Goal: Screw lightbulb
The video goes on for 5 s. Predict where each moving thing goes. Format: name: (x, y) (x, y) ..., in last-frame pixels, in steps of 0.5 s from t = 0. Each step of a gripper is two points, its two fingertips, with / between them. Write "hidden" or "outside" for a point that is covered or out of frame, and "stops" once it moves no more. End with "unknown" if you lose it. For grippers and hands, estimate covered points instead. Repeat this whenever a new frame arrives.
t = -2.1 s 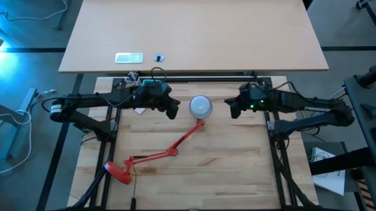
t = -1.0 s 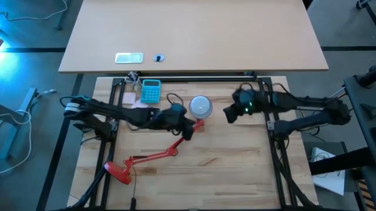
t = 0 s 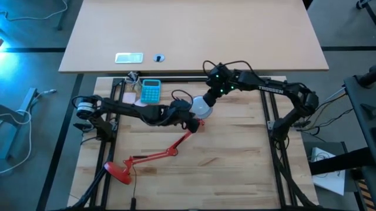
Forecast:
left gripper: (193, 117)/(192, 114) (186, 104)/(185, 102) (185, 101)/(185, 99) (189, 104)/(189, 102) (189, 107)/(189, 105) (193, 111)/(192, 109) (197, 116)/(196, 114) (196, 116)/(195, 114) (193, 110)/(192, 107) (190, 101)/(189, 99) (196, 112)/(196, 110)
right gripper: (207, 98)/(205, 96) (210, 98)/(208, 96) (210, 99)/(209, 97) (210, 102)/(208, 100) (211, 100)/(209, 98) (211, 98)/(210, 95) (211, 98)/(210, 96) (211, 100)/(209, 97) (210, 101)/(209, 99) (214, 103)/(213, 101) (215, 108)/(215, 107)

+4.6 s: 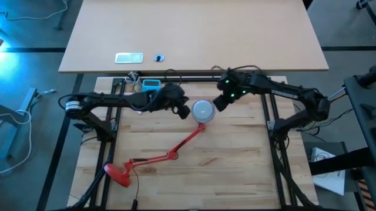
left gripper: (189, 100)/(189, 98) (198, 115)/(198, 113) (206, 117)/(206, 116) (214, 111)/(214, 109) (216, 111)/(216, 109) (216, 110)/(216, 109) (216, 110)/(216, 108) (217, 109)/(217, 107) (218, 107)/(218, 105) (218, 105)/(218, 103) (210, 111)/(209, 105)
right gripper: (215, 103)/(214, 101) (215, 109)/(215, 108) (228, 116)/(228, 115) (250, 122)/(250, 121) (252, 132)/(252, 130) (243, 116)/(244, 115) (235, 117)/(235, 115) stops

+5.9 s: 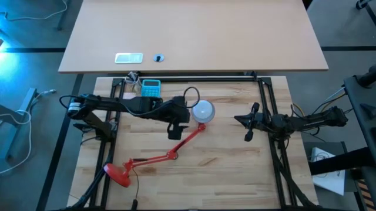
white lightbulb: (203, 110) (203, 109) (203, 109) (200, 101) stops
left gripper: (190, 127)/(189, 111) (194, 126)/(192, 113) (198, 125)/(196, 115) (198, 123)/(193, 111) (203, 127)/(198, 116) (193, 123)/(188, 113) (185, 118)/(182, 109) (189, 110)/(187, 100) (193, 106)/(192, 96) stops
right gripper: (234, 118)/(234, 117) (234, 118)/(234, 117) (234, 118)/(234, 117) (234, 118)/(234, 117) (234, 118)/(234, 117) (222, 116)/(222, 115) (212, 115)/(213, 112) (209, 112)/(213, 105) (206, 110)/(211, 102) (207, 106)/(210, 97) (207, 103)/(210, 95)

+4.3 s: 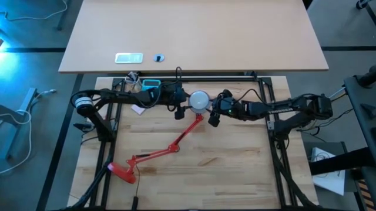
left gripper: (193, 107)/(192, 96) (193, 110)/(190, 98) (189, 103)/(188, 96) (186, 98)/(187, 95) (187, 103)/(186, 101) (188, 105)/(187, 103) (189, 105)/(188, 103) (187, 103)/(187, 101) (187, 100)/(186, 98) (186, 97)/(186, 95) (186, 94)/(186, 93)
right gripper: (206, 109)/(210, 100) (208, 103)/(211, 93) (205, 105)/(208, 98) (203, 106)/(205, 101) (205, 101)/(206, 98) (205, 100)/(206, 97) (205, 100)/(205, 97) (206, 102)/(207, 99) (205, 103)/(206, 101) (204, 104)/(204, 102) (202, 104)/(202, 102)

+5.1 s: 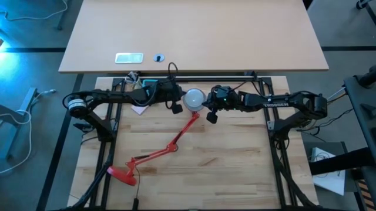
left gripper: (186, 94)/(186, 92) (186, 98)/(185, 96) (184, 91)/(184, 89) (186, 94)/(186, 92) (187, 103)/(186, 101) (186, 101)/(186, 99) (185, 99)/(185, 97) (185, 96)/(185, 94) (186, 92)/(186, 90) (188, 100)/(187, 98) (186, 91)/(186, 89)
right gripper: (201, 104)/(202, 103) (202, 102)/(203, 100) (203, 103)/(203, 101) (202, 101)/(203, 99) (204, 97)/(204, 95) (204, 96)/(205, 94) (204, 96)/(205, 94) (204, 97)/(205, 95) (203, 101)/(203, 100) (206, 95)/(206, 93) (205, 105)/(206, 103)

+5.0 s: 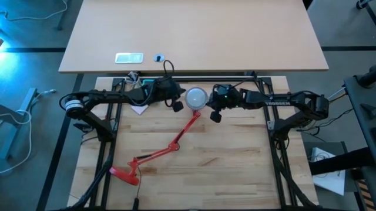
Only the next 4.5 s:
left gripper: (186, 91)/(186, 89) (188, 101)/(188, 99) (188, 102)/(188, 100) (188, 103)/(187, 101) (188, 99)/(187, 97) (189, 93)/(188, 91) (189, 102)/(188, 100) (190, 93)/(189, 91) (187, 100)/(187, 98) (188, 92)/(188, 90)
right gripper: (205, 105)/(206, 103) (204, 100)/(204, 98) (205, 98)/(206, 97) (207, 97)/(207, 95) (206, 99)/(206, 97) (203, 102)/(204, 101) (206, 97)/(206, 95) (203, 105)/(204, 104) (207, 96)/(207, 94) (203, 103)/(203, 101)

